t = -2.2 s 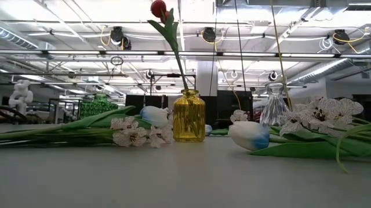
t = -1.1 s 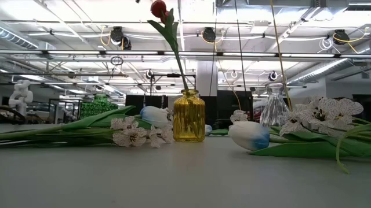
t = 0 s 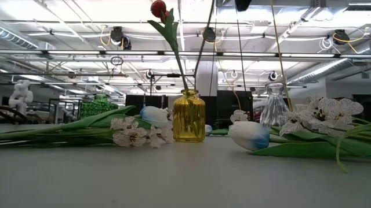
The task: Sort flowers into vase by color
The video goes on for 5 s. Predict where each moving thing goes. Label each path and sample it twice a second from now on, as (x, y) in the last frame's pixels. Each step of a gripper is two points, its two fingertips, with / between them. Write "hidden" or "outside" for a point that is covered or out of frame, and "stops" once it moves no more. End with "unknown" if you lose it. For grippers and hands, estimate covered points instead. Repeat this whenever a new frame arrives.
red tulip with single leaf: (209, 22) (208, 28) (207, 36) (210, 42) (213, 48) (216, 53) stops
blue and white tulip: (93, 122) (93, 122) (93, 122) (93, 122) (93, 122) (93, 122) (93, 122) (93, 122) (95, 120) (105, 113) (106, 63)
robot's left gripper: outside outside outside outside outside outside (54, 59)/(40, 49) (69, 102)/(60, 106) (64, 123)/(55, 132) (61, 134)/(59, 136) (64, 80)/(64, 80)
robot's right gripper: outside outside (205, 4)/(205, 4) (198, 22)/(198, 23) (214, 33)/(215, 44) (264, 2)/(256, 24) outside/(289, 17) (305, 6)/(298, 29) (288, 10)/(285, 31) (282, 13)/(281, 34) (288, 1)/(284, 25)

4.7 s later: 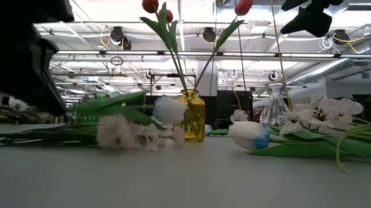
blue and white tulip: (109, 110) (104, 32) hidden hidden hidden hidden hidden hidden hidden hidden hidden
robot's left gripper: (64, 117)/(63, 118) (53, 39)/(52, 38) outside outside outside outside outside outside outside outside outside
robot's right gripper: (283, 10)/(281, 32) outside/(282, 15) outside outside outside outside outside outside outside outside outside

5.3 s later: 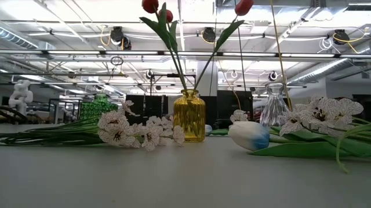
blue and white tulip: hidden hidden hidden (78, 14) (82, 19) (92, 24) (97, 29) (99, 32) (104, 36) (109, 40) (113, 44)
robot's left gripper: outside outside outside outside outside (95, 14)/(95, 14) (101, 26)/(102, 25) (104, 28)/(106, 26) (107, 31)/(111, 24) (89, 30)/(84, 15) (71, 10)/outside

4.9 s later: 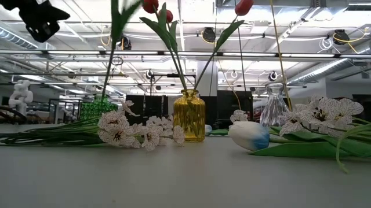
white patterned flowers: (325, 120) (325, 120) (325, 120) (325, 120) (325, 120) (328, 122) (325, 129) (323, 137) stops
robot's left gripper: (69, 15)/outside outside outside outside outside outside outside outside outside outside outside

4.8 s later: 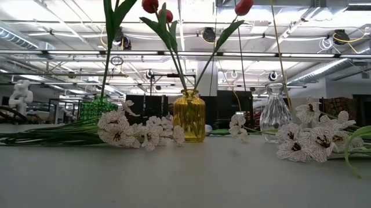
blue and white tulip: hidden hidden hidden hidden hidden hidden (73, 13) (86, 24) (91, 34) (96, 44) (96, 49)
robot's left gripper: outside outside outside outside outside outside outside outside (93, 16)/(93, 16) (98, 28)/(98, 26) (98, 34)/(98, 31)

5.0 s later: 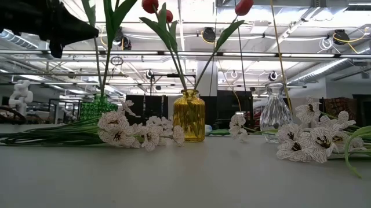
red tulip with single leaf: (216, 54) (216, 54) (215, 59) (218, 72) (234, 113) (240, 131) stops
red tulip with leaves: (169, 52) (169, 52) (168, 52) (177, 61) (227, 110) (246, 131) stops
red tulip with leaves: (178, 60) (178, 60) (177, 60) (183, 68) (217, 111) (231, 129) stops
yellow glass vase: (189, 117) (189, 117) (188, 117) (187, 118) (188, 122) stops
blue and white tulip: (96, 49) (93, 59) (91, 58) (89, 58) (89, 58) (89, 58) (98, 64) (103, 66) stops
robot's left gripper: (98, 34)/(98, 31) (96, 52)/(96, 40) (81, 56)/(76, 41) (65, 60)/(51, 41) (71, 60)/(62, 42) (80, 43)/(69, 23) outside outside outside (222, 32)/(235, 27) outside
robot's right gripper: outside outside outside (237, 41)/(238, 45) (235, 35)/(234, 41) outside/(245, 3) (255, 17)/(255, 23) (258, 19)/(257, 25) (258, 19)/(257, 25) (258, 19)/(257, 25) (246, 44)/(245, 47)

